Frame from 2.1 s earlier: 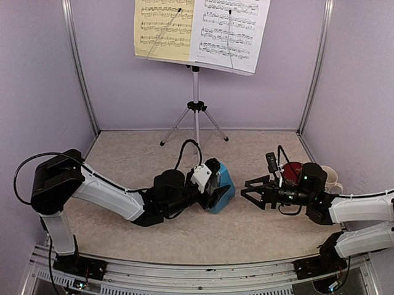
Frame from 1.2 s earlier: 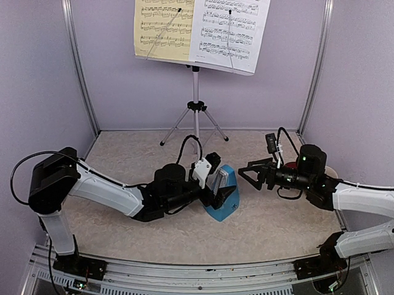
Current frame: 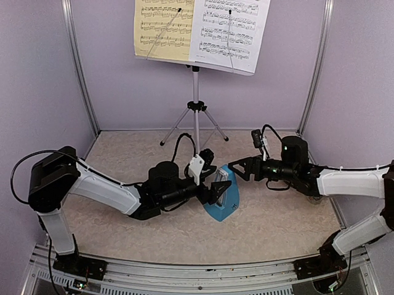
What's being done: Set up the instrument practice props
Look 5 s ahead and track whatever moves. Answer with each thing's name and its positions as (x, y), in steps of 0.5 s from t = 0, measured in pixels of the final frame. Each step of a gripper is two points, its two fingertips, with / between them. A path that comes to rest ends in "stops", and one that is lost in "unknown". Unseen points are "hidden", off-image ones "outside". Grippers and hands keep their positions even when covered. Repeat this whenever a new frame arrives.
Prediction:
clear plastic metronome cover: (218, 187) (218, 187) (218, 187) (218, 187) (218, 187) (218, 187) (217, 186) (202, 183) (163, 178) (141, 195) (145, 194)
robot's left gripper: (216, 169)/(231, 183) (219, 170)/(231, 181) (214, 176)/(223, 186) (216, 167)/(229, 179) (218, 166)/(230, 175) (219, 169)/(228, 177) (214, 171)/(223, 179) (201, 164)/(210, 172) (148, 155)/(157, 156) (135, 175)/(144, 174) (137, 173)/(150, 172)

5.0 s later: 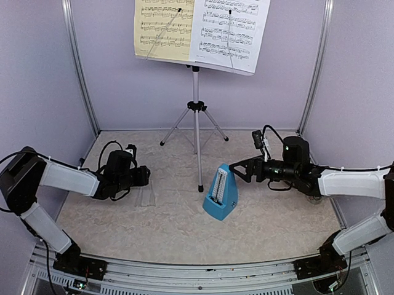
robot's left gripper: (137, 173)/(150, 172) (181, 186)/(188, 190) (203, 192)/(207, 195) (205, 195)/(209, 197) (201, 188)/(210, 193) (198, 180)/(207, 186) (198, 181)/(208, 187) (199, 180)/(208, 186) (200, 177)/(209, 183) stops
robot's right gripper: (230, 167)/(241, 164) (242, 192)/(252, 190) (239, 199)/(244, 199) (230, 181)/(235, 181) (234, 176)/(246, 172) (235, 180)/(244, 172) (227, 173)/(236, 166) (224, 172)/(234, 166) (225, 172)/(231, 167) (227, 172)/(231, 169) (230, 182)/(238, 175)

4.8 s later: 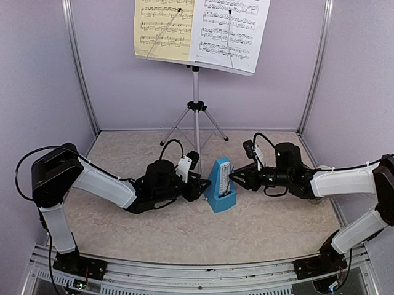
robot's left gripper: (201, 177)/(210, 183) (200, 176)/(209, 182) (199, 176)/(209, 182) (198, 177)/(208, 183) (197, 177)/(207, 183) (194, 177)/(204, 183) (184, 173)/(195, 178) (177, 167)/(187, 171) (180, 176)/(189, 180) (187, 190)/(193, 193) (192, 194)/(195, 196)
robot's right gripper: (230, 176)/(235, 173) (227, 183)/(239, 175) (223, 176)/(236, 167) (226, 171)/(240, 164) (245, 166)/(258, 162) (279, 149)/(294, 149) (278, 148)/(292, 148) (274, 151)/(285, 151) (261, 173)/(270, 172) (253, 192)/(257, 191) (245, 199)/(245, 199)

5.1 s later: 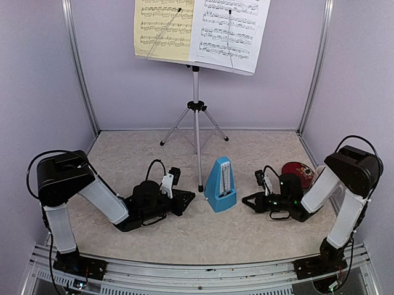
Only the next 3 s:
robot's left gripper: (191, 194)/(194, 195) (187, 195)/(190, 196) (176, 184)/(179, 185) (175, 183)/(178, 184) (173, 181)/(176, 181) (155, 165)/(168, 165) (123, 138)/(143, 132)
robot's right gripper: (243, 200)/(243, 200) (239, 196)/(239, 196) (234, 195)/(234, 195) (231, 198)/(231, 198) (235, 203)/(235, 203) (248, 176)/(252, 175) (267, 144)/(282, 141)

